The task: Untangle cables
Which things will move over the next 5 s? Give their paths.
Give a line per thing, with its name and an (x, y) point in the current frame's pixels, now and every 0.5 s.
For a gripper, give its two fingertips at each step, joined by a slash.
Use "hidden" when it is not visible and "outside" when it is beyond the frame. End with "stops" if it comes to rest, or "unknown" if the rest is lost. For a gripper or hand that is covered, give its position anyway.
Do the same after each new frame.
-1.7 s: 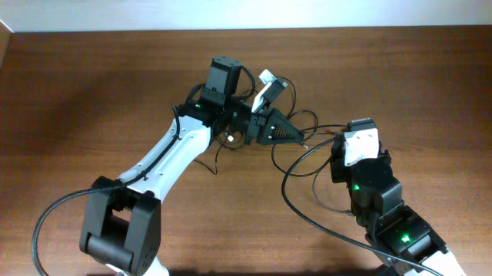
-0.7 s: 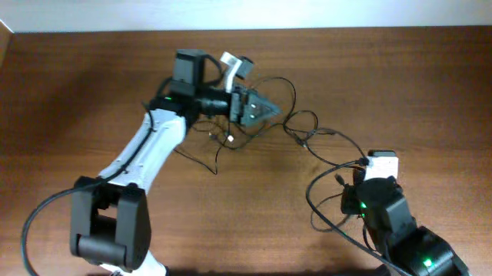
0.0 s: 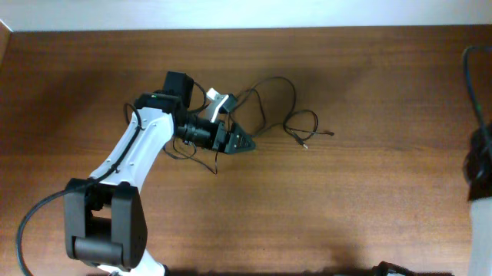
black USB cable: (251, 125) (251, 125) (251, 125) (251, 125) (251, 125) (251, 123) (231, 119) (218, 119) (230, 124) stops
robot's left gripper: (235, 144)/(255, 147) (236, 143)/(256, 146) (241, 149)/(264, 157) (180, 131)/(208, 134) (162, 157)/(197, 143) (214, 163)/(220, 160) (152, 82)/(152, 82) (144, 70)/(144, 70) (199, 128)/(200, 128) (191, 130)/(209, 120) (205, 128)/(205, 128)
robot's right gripper: outside (482, 146)/outside outside (406, 166)/(440, 187) (376, 174)/(409, 188) (376, 174)/(409, 188) (373, 168)/(406, 181) (269, 159)/(300, 161) (284, 163)/(319, 168) stops

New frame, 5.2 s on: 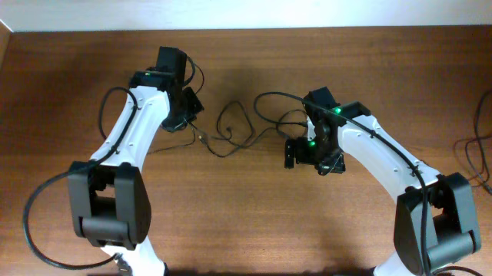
black USB cable: (231, 124) (232, 129) (234, 132) (238, 126) (258, 124) (258, 134) (258, 142) (319, 179) (398, 103) (423, 87) (408, 100)
robot's left gripper: (190, 118)/(190, 118) (202, 129)/(202, 129) (201, 137)/(201, 137) (202, 125)/(202, 125) (232, 127)/(232, 127) (266, 130)/(266, 130) (269, 127)/(269, 127) (233, 100)/(251, 132) stops
robot's right gripper: (286, 165)/(320, 170) (286, 165)/(320, 170) (286, 165)/(320, 170) (286, 165)/(320, 170) (314, 134)/(342, 148) (281, 89)/(296, 119) (281, 116)/(281, 117) (388, 159)/(389, 159) (475, 35)/(475, 35) (449, 75)/(451, 75) (415, 89)/(450, 107)

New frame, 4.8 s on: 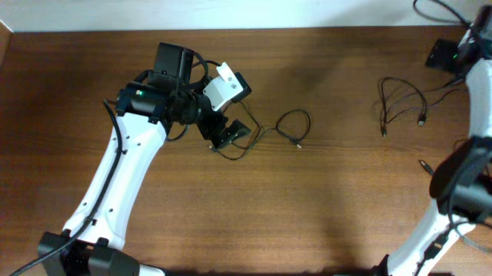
black USB cable: (414, 101) (399, 99) (384, 97) stops
thin black cable with silver plugs: (261, 132) (261, 132) (261, 132) (261, 132) (261, 132) (261, 132) (265, 136) (300, 159) (374, 176) stops
robot's left gripper: (230, 99)/(249, 131) (230, 99)/(249, 131) (230, 99)/(249, 131) (230, 99)/(249, 131) (230, 99)/(249, 131) (222, 92)/(244, 122) (101, 124)/(143, 112) stops
robot's right gripper: (434, 59)/(472, 71) (383, 67)/(400, 94) (371, 99)/(400, 118) (415, 76)/(416, 76) (422, 72)/(422, 72) (307, 131)/(339, 125) (252, 122)/(284, 127) (310, 162)/(310, 162) (425, 185)/(425, 186) (389, 162)/(424, 187) (384, 183)/(422, 207)

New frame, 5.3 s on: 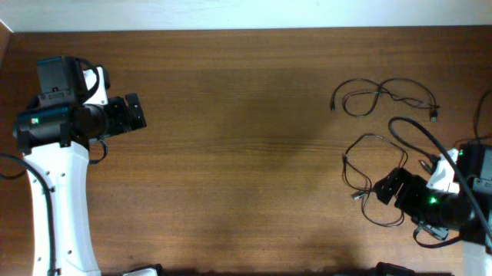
robot's left gripper: (101, 124)/(143, 113) (101, 124)/(143, 112) (101, 124)/(143, 113) (101, 124)/(143, 113) (101, 124)/(143, 113) (101, 124)/(143, 113) (101, 124)/(143, 113) (101, 124)/(143, 113) (60, 225)/(129, 228) (121, 190)/(171, 198) (135, 167)/(177, 169)
robot's right gripper: (376, 185)/(412, 210) (368, 216)/(409, 229) (364, 232)/(407, 239) (359, 262)/(405, 262) (350, 270)/(391, 257) (361, 197)/(411, 179) (367, 164)/(407, 167) stops

